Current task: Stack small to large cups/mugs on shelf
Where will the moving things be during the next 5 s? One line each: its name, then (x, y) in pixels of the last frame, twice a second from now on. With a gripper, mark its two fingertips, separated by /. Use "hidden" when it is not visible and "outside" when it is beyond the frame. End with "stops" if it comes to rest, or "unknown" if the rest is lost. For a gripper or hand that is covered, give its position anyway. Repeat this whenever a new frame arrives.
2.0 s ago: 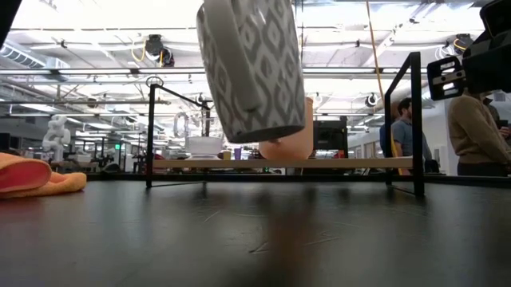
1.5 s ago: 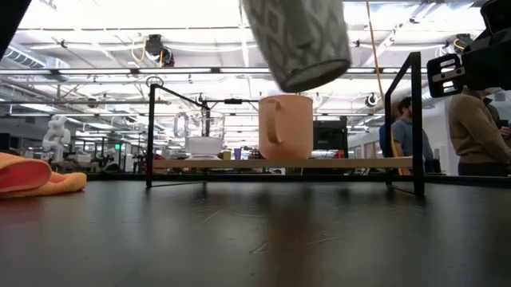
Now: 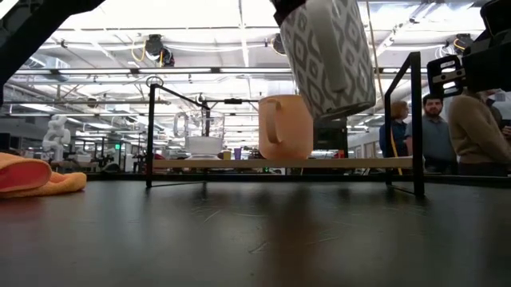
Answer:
grey and white patterned mug: (328, 55) (327, 62) (324, 121) (317, 135) (324, 134) (330, 133) (336, 132) (345, 132) stops
left gripper: (317, 33)/(311, 38) (316, 38)/(310, 42) (317, 91)/(311, 94) (312, 105)/(307, 108) (317, 103)/(311, 106) (321, 101)/(315, 104) (326, 99)/(320, 102) (334, 97)/(326, 100) (336, 90)/(324, 93) (338, 82)/(323, 86) (340, 75)/(321, 78)

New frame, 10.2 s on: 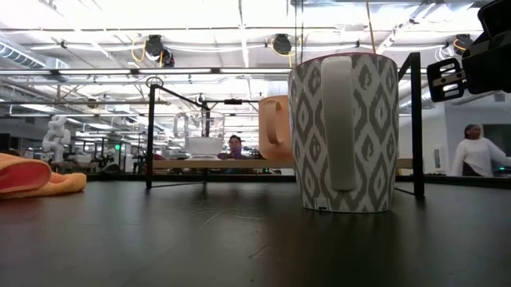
left gripper: outside outside (108, 18)/(111, 23) (110, 51)/(112, 55) (109, 68)/(111, 71) stops
right gripper: (431, 82)/(429, 84) (431, 82)/(429, 84) (431, 82)/(428, 84) (430, 75)/(427, 78) (425, 58)/(422, 61) (411, 34)/(409, 37) (394, 10)/(392, 14) (382, 2)/(380, 7) (369, 5)/(366, 10) (350, 6)/(347, 11) (337, 4)/(335, 7)

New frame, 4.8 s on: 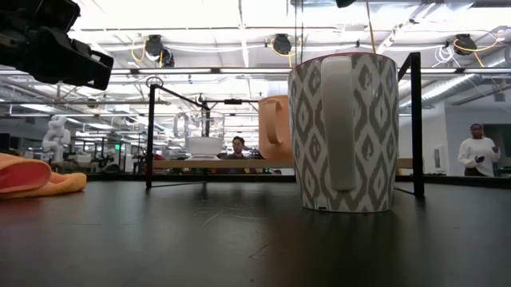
right gripper: (340, 1)/(338, 4) (331, 7)/(329, 11) (321, 10)/(319, 13) (320, 13)/(319, 16) (328, 14)/(325, 17) (329, 38)/(322, 39) (335, 52)/(325, 53) (341, 67)/(328, 67) (347, 79)/(331, 79) (351, 85)/(333, 85) (357, 90)/(340, 90)

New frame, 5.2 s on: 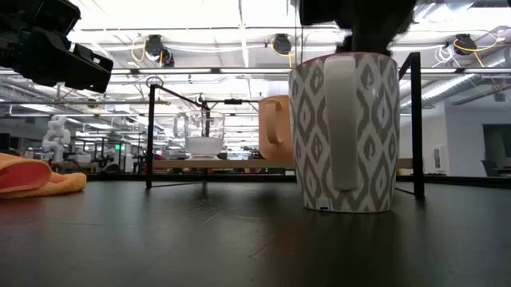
grey and white patterned mug: (345, 132) (350, 131) (355, 130) (360, 130) (370, 118) (360, 72) (355, 39) (369, 56) (371, 72) (362, 90) (355, 106)
right gripper: (359, 91)/(345, 91) (359, 92)/(348, 93) (359, 93)/(350, 95) (359, 94)/(353, 97) (361, 84)/(355, 88) (359, 42)/(354, 46) (360, 12)/(356, 16) (375, 31)/(370, 35) (378, 52)/(374, 56) (368, 72)/(364, 75) (358, 90)/(354, 93)

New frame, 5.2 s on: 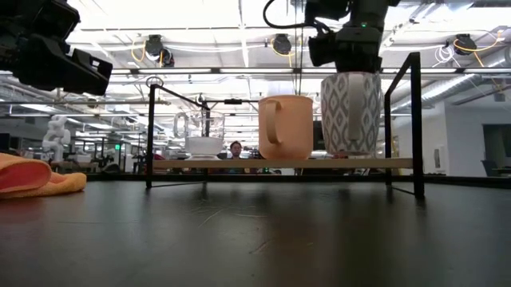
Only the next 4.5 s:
right gripper: (354, 97)/(350, 100) (358, 103)/(354, 105) (360, 105)/(356, 108) (359, 105)/(355, 108) (359, 106)/(354, 108) (359, 106)/(353, 108) (361, 105)/(352, 107) (362, 96)/(352, 99) (375, 58)/(365, 60) (406, 16)/(398, 16)

